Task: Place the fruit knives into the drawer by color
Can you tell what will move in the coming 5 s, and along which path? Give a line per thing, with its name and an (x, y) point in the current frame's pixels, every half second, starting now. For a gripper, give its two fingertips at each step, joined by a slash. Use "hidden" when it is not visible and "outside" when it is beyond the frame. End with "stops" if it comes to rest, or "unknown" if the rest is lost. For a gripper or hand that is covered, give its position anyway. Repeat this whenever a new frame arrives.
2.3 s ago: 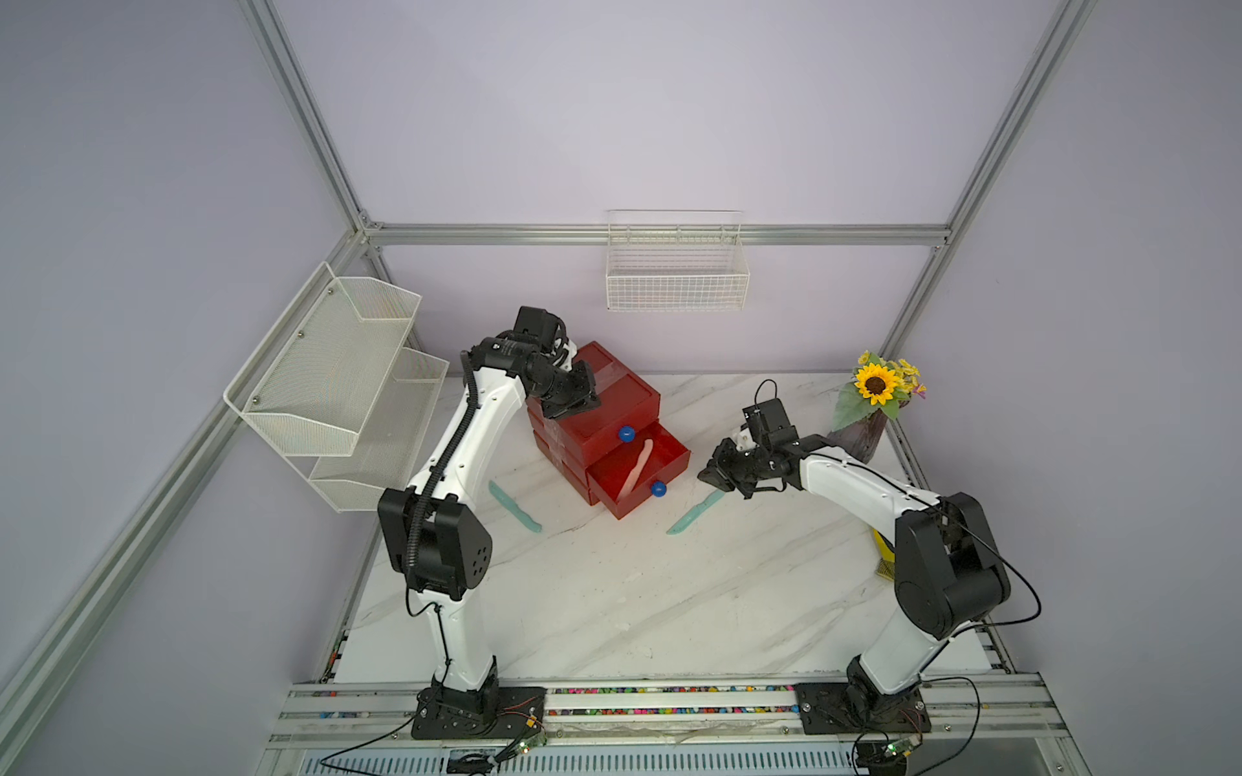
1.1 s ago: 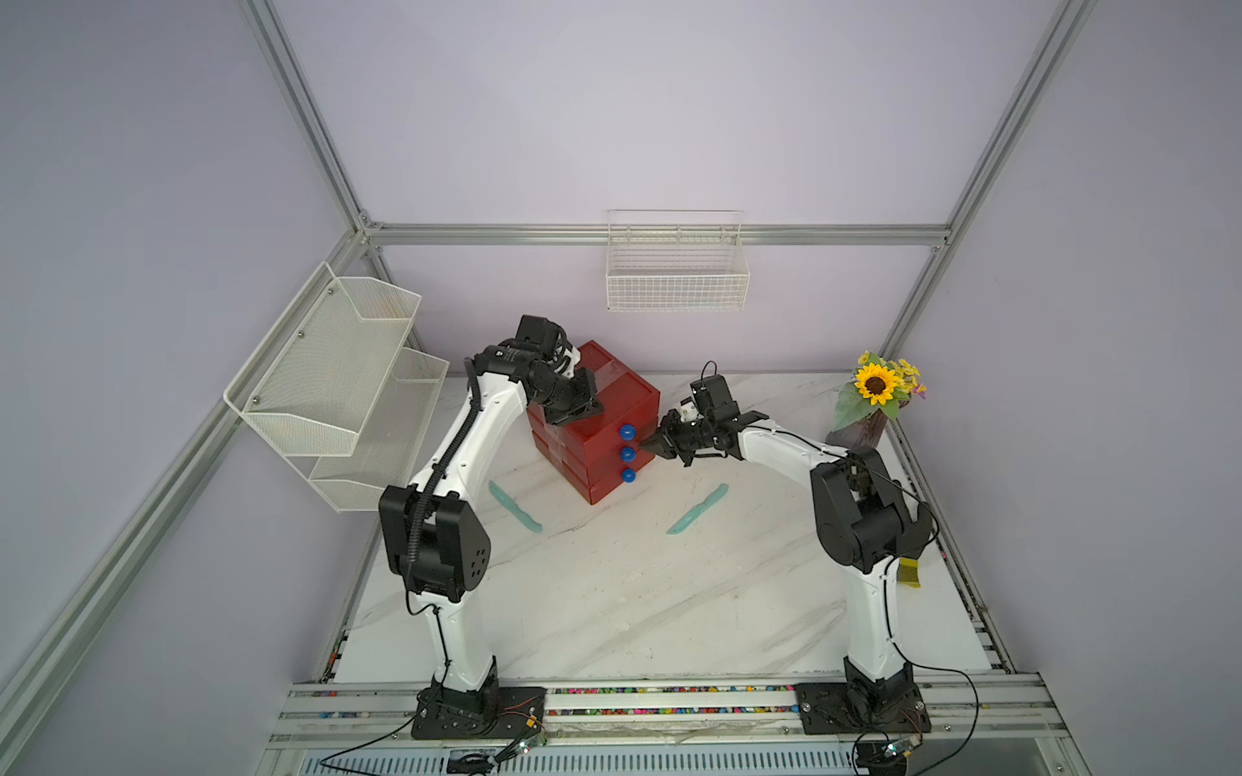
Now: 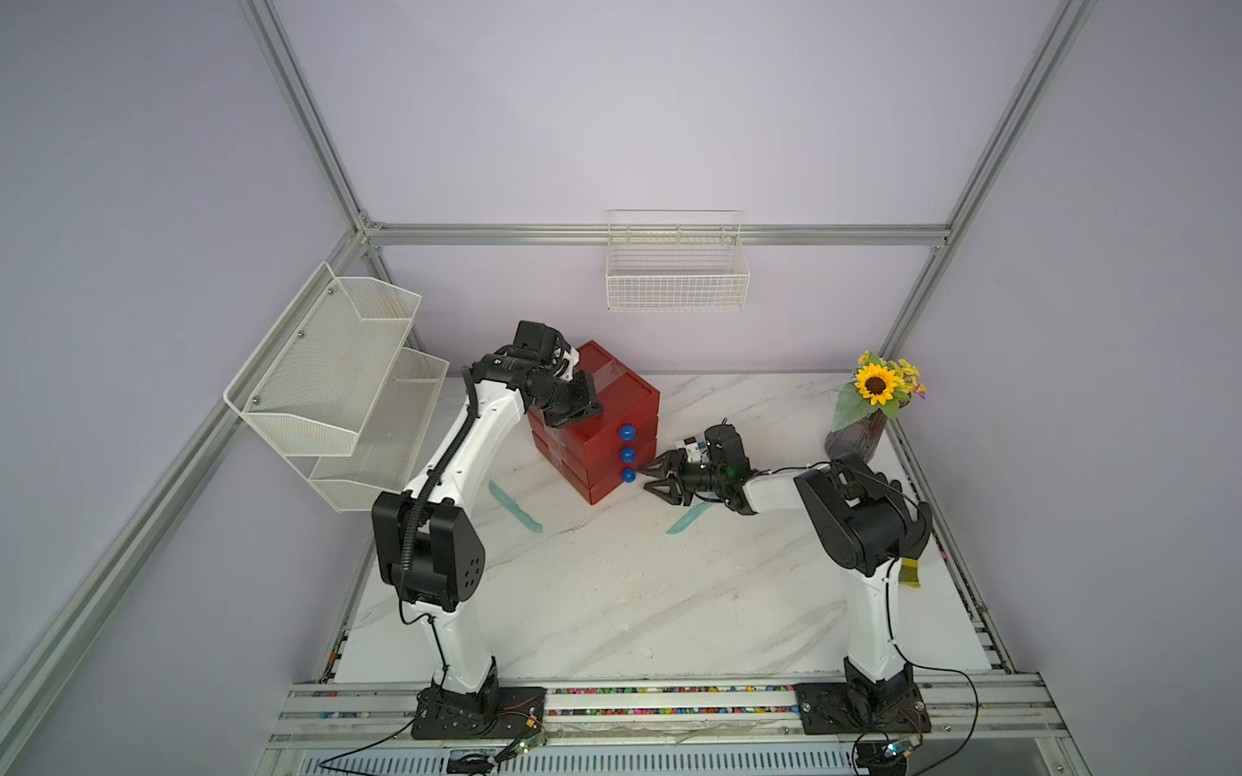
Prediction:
red drawer with blue knob: (603, 454) (603, 454) (603, 454) (615, 467) (634, 487) stops
robot's left gripper: (602, 411)/(603, 411) (602, 411)/(604, 410) (603, 411)/(604, 410) (603, 410)/(604, 410) (604, 410)/(606, 409) (601, 411)/(610, 406) (581, 418)/(620, 398) (564, 462)/(606, 442) (562, 468)/(605, 448) stops
robot's right gripper: (637, 470)/(643, 487) (626, 469)/(632, 484) (622, 471)/(626, 481) (632, 483)/(637, 492) (653, 509)/(658, 518) (659, 496)/(674, 521) (687, 448)/(714, 485) (699, 465)/(722, 489) (698, 511)/(715, 528) (699, 493)/(714, 509) (706, 487)/(721, 504)

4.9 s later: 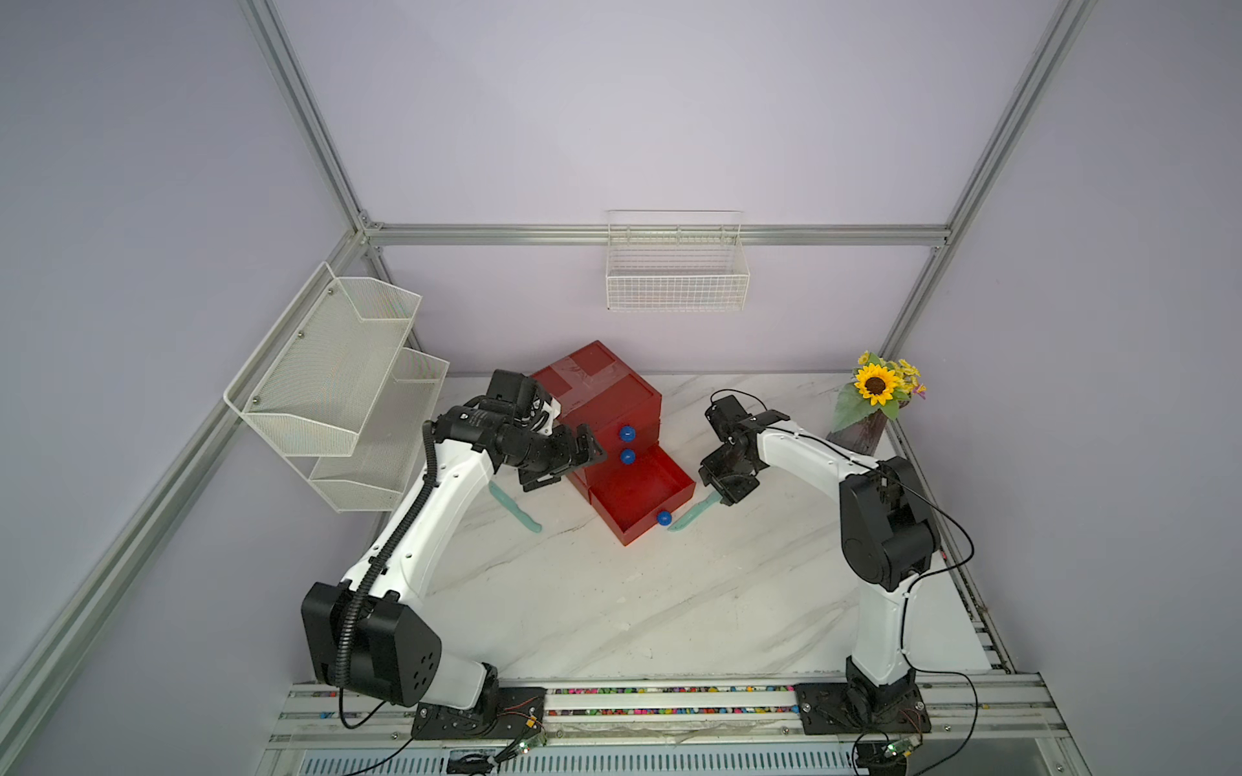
teal fruit knife: (697, 510) (697, 510) (697, 510) (703, 512) (695, 515) (691, 516) (691, 516) (690, 516) (697, 517) (715, 518) (724, 518)
robot's right gripper: (707, 485)/(721, 501) (704, 493)/(719, 509) (710, 499)/(715, 504) (714, 499)/(720, 503) (715, 487)/(720, 493) (680, 460)/(691, 471) (701, 516)/(716, 527) (691, 519)/(692, 519) (679, 514)/(679, 514) (712, 511)/(713, 512) (701, 466)/(735, 473)

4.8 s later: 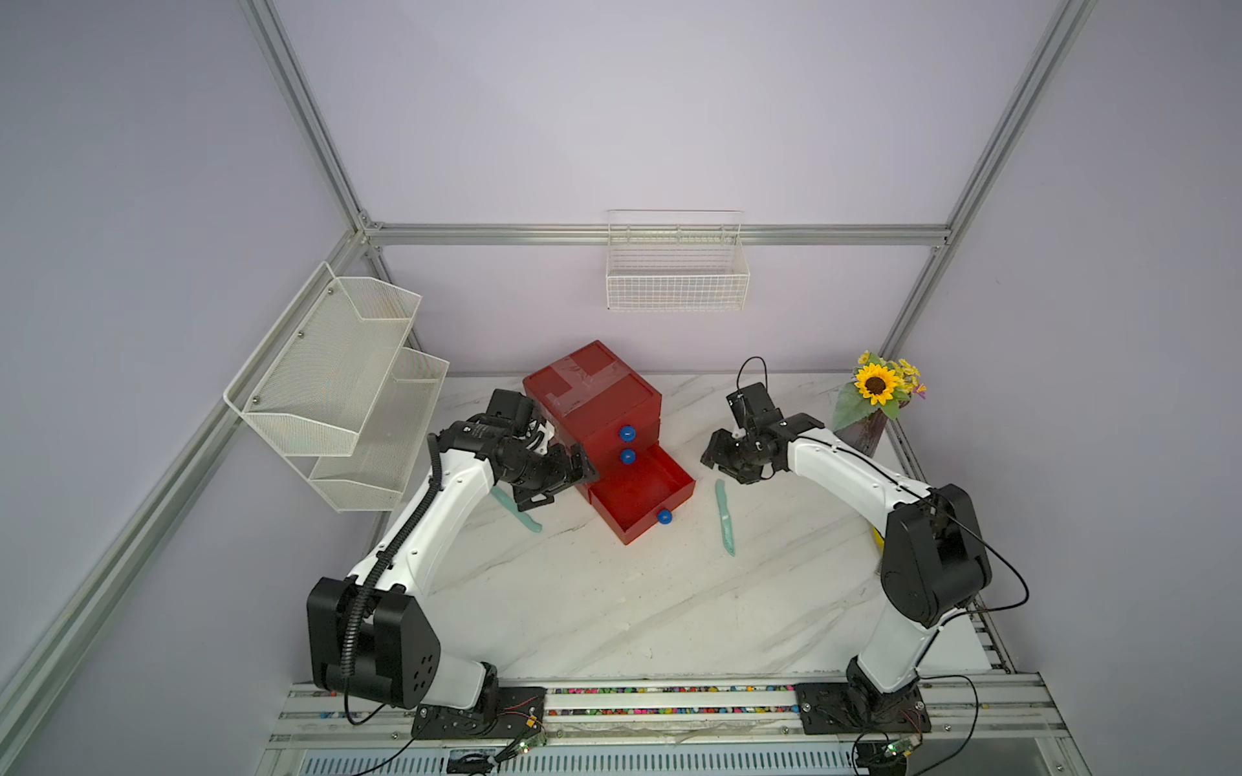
teal fruit knife: (724, 518) (724, 518) (724, 518) (728, 518) (716, 508) (678, 492) (643, 489) stops
robot's left gripper: (555, 497)/(598, 476) (557, 498)/(599, 476) (558, 496)/(600, 474) (560, 495)/(601, 474) (560, 495)/(601, 474) (554, 503)/(597, 481) (545, 499)/(587, 476) (520, 516)/(558, 485) (513, 518)/(538, 497) (509, 532)/(529, 516) (501, 526)/(520, 511)
robot's right gripper: (703, 460)/(726, 471) (709, 506)/(738, 507) (716, 506)/(732, 505) (718, 506)/(725, 506) (715, 497)/(722, 498) (670, 467)/(675, 472) (644, 452)/(656, 475) (640, 422)/(651, 444) (642, 421)/(652, 440) (660, 408)/(668, 427) (660, 415)/(668, 433)

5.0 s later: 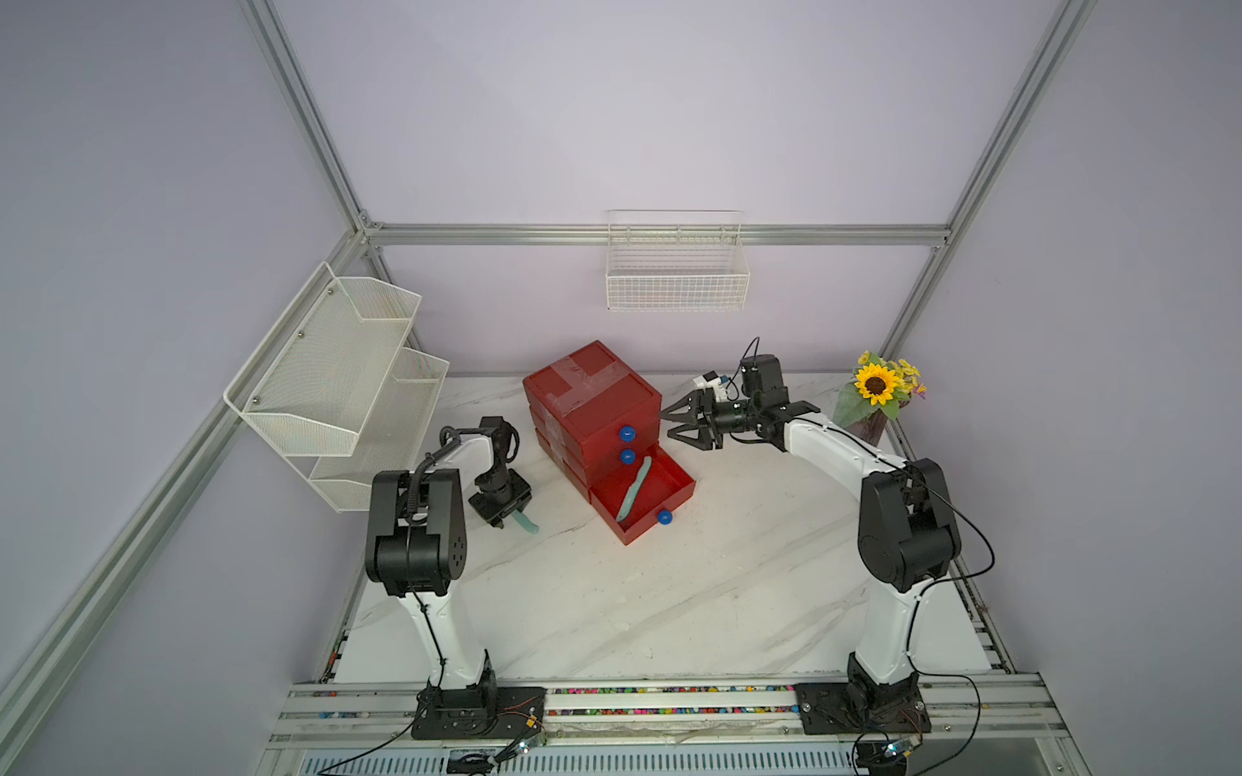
red drawer with blue knob: (640, 493) (640, 493) (640, 493) (640, 493) (640, 493) (640, 493) (640, 493) (640, 493) (636, 489) (613, 469) (598, 456)
teal fruit knife: (635, 489) (635, 489) (635, 489) (635, 489) (635, 489) hidden hidden (631, 487) (627, 485) (607, 477) hidden
teal fruit knife: (510, 508) (503, 512) (518, 518) (557, 569) (574, 565) hidden hidden (644, 501) (640, 497) (619, 477) hidden
robot's left gripper: (501, 526)/(520, 511) (504, 520)/(509, 515) (517, 528)/(523, 524) (559, 583)/(567, 582) (584, 531)/(593, 533) (631, 479)/(637, 487) (637, 454)/(659, 482) (640, 381)/(671, 395) (582, 388)/(583, 388) stops
robot's right gripper: (660, 415)/(668, 433) (660, 417)/(668, 434) (662, 431)/(670, 448) (674, 444)/(684, 461) (687, 455)/(697, 472) (697, 451)/(706, 469) (708, 453)/(718, 472) (714, 492)/(714, 493) (699, 516)/(700, 517) (638, 485)/(638, 485) (624, 471)/(624, 472)

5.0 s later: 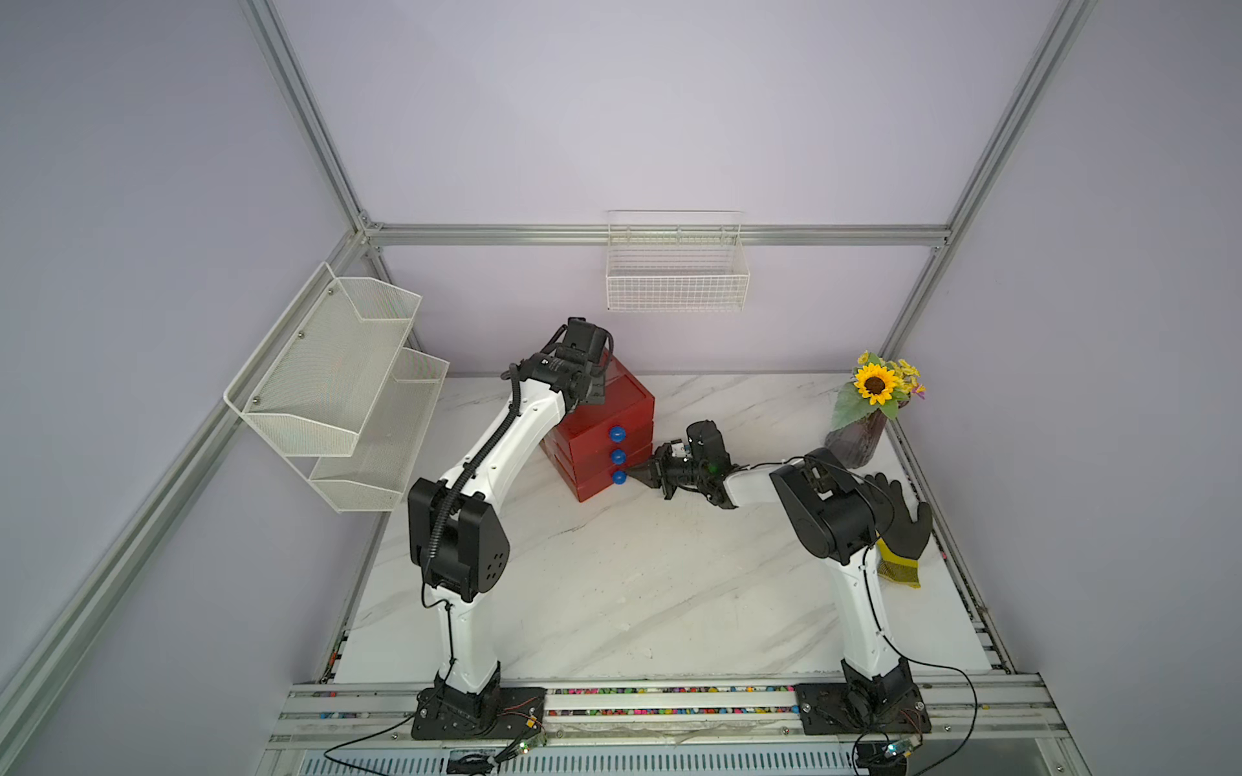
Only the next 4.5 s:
robot's left gripper: (580, 391)/(582, 391) (479, 440)/(543, 440) (469, 506)/(519, 504) (464, 482)/(513, 478) (469, 478)/(517, 475) (470, 476)/(519, 472) (485, 477)/(532, 480) stops
robot's right gripper: (624, 471)/(624, 472) (676, 394)/(690, 423) (812, 457)/(858, 473) (808, 457)/(854, 463) stops

